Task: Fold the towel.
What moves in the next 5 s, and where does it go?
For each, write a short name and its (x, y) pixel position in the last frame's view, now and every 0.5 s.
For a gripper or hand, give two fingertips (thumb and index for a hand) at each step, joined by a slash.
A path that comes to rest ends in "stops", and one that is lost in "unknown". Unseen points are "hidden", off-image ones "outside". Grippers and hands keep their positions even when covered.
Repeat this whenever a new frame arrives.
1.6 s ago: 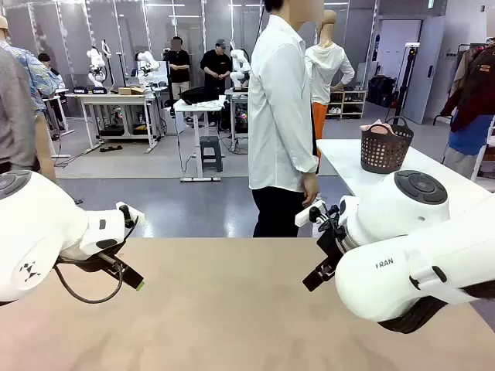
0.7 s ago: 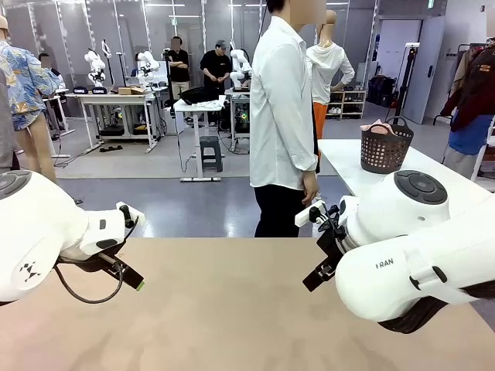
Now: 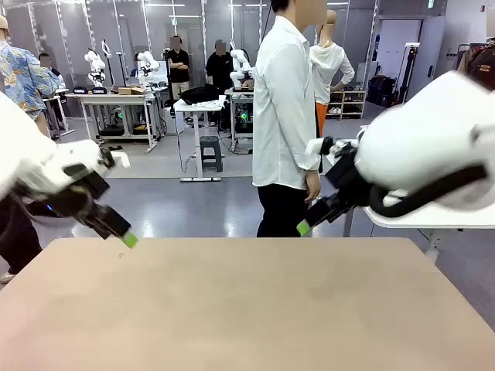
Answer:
black perforated basket: (385, 148) (385, 148) (385, 148) (385, 148) (371, 148) (356, 148) (336, 152) (296, 173) (288, 187) (323, 217) (331, 225)
pink towel: hidden hidden hidden (381, 144) (368, 145) (355, 146) (335, 151) (291, 170) (282, 180) (316, 210) (331, 226)
hand on the left: (319, 191)/(311, 202) (318, 190)/(310, 201) (317, 189)/(308, 200) (316, 189)/(307, 199) (324, 170)/(320, 180) (332, 152)/(332, 161) (325, 141)/(329, 150) (266, 154)/(270, 168) (249, 154)/(257, 167) (283, 177)/(302, 172) (319, 210)/(329, 216)
hand on the right: outside outside outside outside outside outside outside (291, 148)/(299, 154) (287, 155)/(295, 162) (331, 176)/(338, 186) (357, 185)/(373, 206)
robot's left gripper: (136, 250)/(113, 239) (62, 199)/(60, 216) outside outside stops
robot's right gripper: (326, 225)/(300, 236) (363, 224)/(353, 210) (460, 220)/(468, 187) outside outside stops

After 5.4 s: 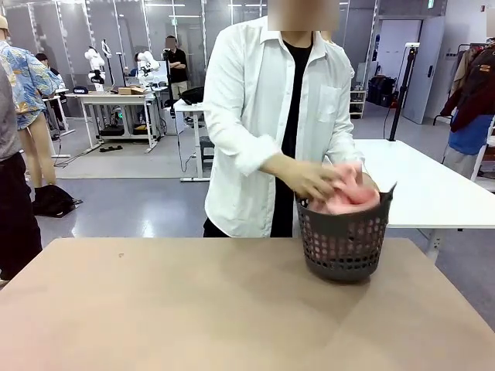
black perforated basket: (343, 234) (353, 237) stops
pink towel: (343, 208) (219, 138) (207, 273) (206, 261) (205, 249) (207, 230) (216, 197) (209, 185) (211, 163) (217, 239) (218, 230)
hand on the left: (337, 173)/(346, 184) (193, 99)/(189, 114) (210, 232)/(207, 242) (197, 217)/(189, 234) (184, 202)/(172, 226) (219, 150)/(218, 163) (211, 101)/(217, 109) (151, 90)/(155, 98) (118, 79)/(127, 89) (118, 182)/(126, 199) (118, 170)/(125, 187)
hand on the right: (366, 190)/(377, 201) (367, 196)/(374, 208) (358, 169)/(377, 171) (295, 176)/(305, 181) (232, 183)/(234, 192) (237, 206)/(236, 223) (247, 206)/(238, 217) (259, 166)/(248, 172) (299, 98)/(290, 113) (302, 168)/(293, 184) (309, 159)/(300, 175)

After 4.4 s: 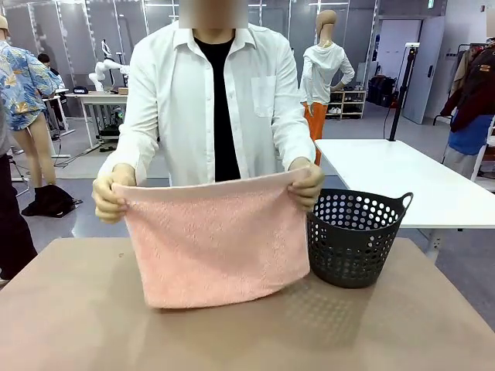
pink towel: (217, 240) (218, 232) (218, 223) (218, 216) (216, 214) (215, 214) (215, 216) (215, 216) (214, 213) (214, 209) (213, 207)
hand on the left: (118, 184)/(126, 202) (118, 172)/(125, 190) (118, 160)/(124, 177) (117, 150)/(122, 167) (109, 145)/(116, 162) (107, 145)/(111, 162) (104, 147)/(109, 164) (104, 147)/(108, 165) (101, 143)/(106, 161) (107, 145)/(105, 158) (103, 141)/(103, 155)
hand on the right: (301, 169)/(292, 185) (308, 161)/(299, 176) (315, 153)/(306, 167) (321, 146)/(312, 160) (322, 145)/(313, 160) (325, 145)/(315, 160) (328, 147)/(319, 162) (329, 148)/(320, 163) (331, 145)/(321, 161) (333, 141)/(324, 155) (330, 138)/(322, 151)
robot's left gripper: outside outside outside outside outside outside/(2, 101) outside/(3, 102) (11, 127)/(41, 96) (65, 141)/(85, 111) (106, 148)/(119, 117) (126, 159)/(138, 130)
robot's right gripper: outside outside outside outside (472, 91)/(480, 112) (416, 93)/(427, 125) (415, 92)/(428, 125) (370, 92)/(386, 127) (331, 98)/(346, 131) (309, 102)/(321, 133) (297, 115)/(306, 144)

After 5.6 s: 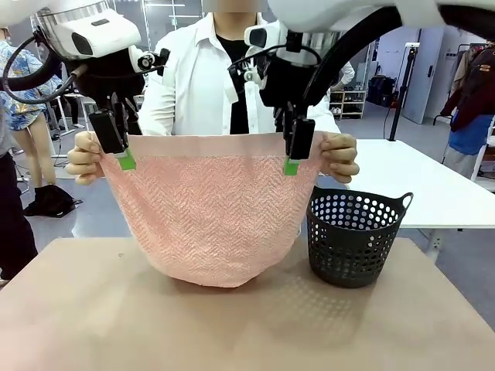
pink towel: (212, 204) (211, 205) (211, 206) (210, 207) (206, 208) (209, 209) (212, 212) (212, 214) (212, 215) (212, 216) (212, 196)
hand on the left: (98, 136)/(101, 151) (99, 136)/(101, 151) (100, 136)/(102, 151) (104, 149)/(111, 166) (131, 216)/(131, 231) (156, 235)/(154, 251) (165, 239)/(161, 254) (161, 230)/(158, 245) (157, 216)/(156, 231) (152, 179)/(154, 193) (145, 84)/(147, 94)
hand on the right: (327, 134)/(320, 146) (326, 135)/(319, 147) (325, 135)/(317, 148) (319, 148)/(309, 162) (280, 217)/(277, 233) (280, 228)/(276, 244) (293, 227)/(289, 243) (297, 222)/(294, 237) (296, 213)/(293, 228) (299, 184)/(295, 197) (305, 94)/(299, 105)
robot's left gripper: (134, 167)/(140, 150) (137, 166)/(142, 155) (138, 164)/(139, 163) stops
robot's right gripper: (280, 149)/(288, 174) (280, 164)/(284, 180) (282, 172)/(283, 175) stops

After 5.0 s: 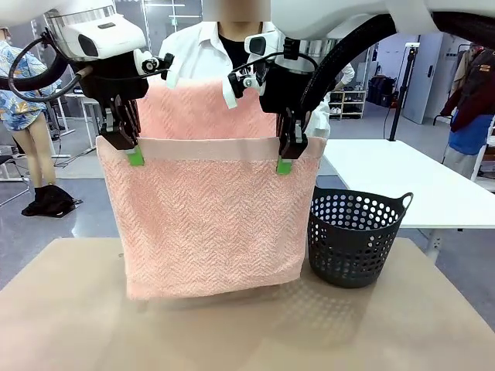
pink towel: (212, 196) (212, 180) (211, 207) (210, 231) (210, 232) (210, 233) (212, 231) (213, 217) (216, 205) stops
hand on the left: (145, 84)/(147, 94) (156, 78)/(154, 85) (127, 106)/(122, 117) (102, 130)/(102, 146) (101, 134)/(111, 152) (101, 135)/(112, 152) (102, 135)/(112, 146) (106, 125)/(114, 136) (106, 117)/(116, 129) stops
hand on the right: (305, 94)/(299, 105) (310, 93)/(306, 106) (314, 116)/(319, 135) (317, 134)/(320, 154) (319, 134)/(307, 149) (317, 134)/(307, 149) (316, 130)/(307, 143) (317, 121)/(308, 134) (321, 115)/(311, 127) (325, 114)/(316, 127) (328, 116)/(320, 128)
robot's left gripper: (139, 164)/(140, 163) (139, 164)/(140, 163) (139, 164)/(140, 163) (139, 164)/(140, 163) (139, 164)/(140, 163) (139, 165)/(140, 161) (132, 166)/(141, 144) (128, 142)/(135, 117) (131, 128)/(137, 102) (141, 133)/(147, 108) (155, 139)/(157, 131)
robot's right gripper: (282, 173)/(282, 173) (282, 173)/(282, 173) (282, 173)/(282, 173) (282, 173)/(282, 173) (282, 172)/(282, 173) (282, 171)/(282, 174) (280, 155)/(286, 177) (280, 127)/(286, 155) (277, 106)/(281, 138) (276, 111)/(279, 142) (275, 124)/(277, 145)

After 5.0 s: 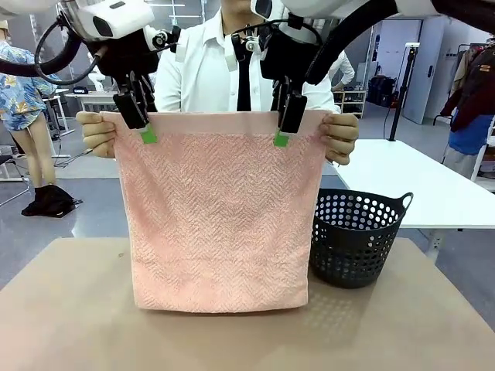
pink towel: (219, 208) (216, 208) (216, 208) (213, 206) (209, 205) (211, 196) (214, 182) (212, 172) (214, 160) (215, 163) (216, 166)
hand on the left: (105, 117)/(115, 127) (102, 117)/(112, 128) (102, 117)/(111, 128) (114, 133)/(128, 146) (162, 247)/(153, 267) (165, 272)/(157, 281) (158, 233)/(158, 245) (152, 198)/(151, 212) (137, 154)/(140, 168) (125, 138)/(133, 153) (112, 123)/(125, 138)
hand on the right: (328, 116)/(320, 128) (326, 116)/(319, 128) (322, 114)/(316, 125) (309, 148)/(296, 162) (272, 230)/(270, 248) (276, 242)/(271, 256) (290, 230)/(287, 245) (295, 202)/(291, 219) (305, 159)/(300, 174) (311, 141)/(302, 153) (318, 122)/(304, 132)
robot's left gripper: (155, 139)/(157, 131) (151, 142)/(153, 135) (150, 140)/(150, 139) stops
robot's right gripper: (275, 124)/(277, 145) (279, 136)/(281, 146) (279, 140)/(279, 141) stops

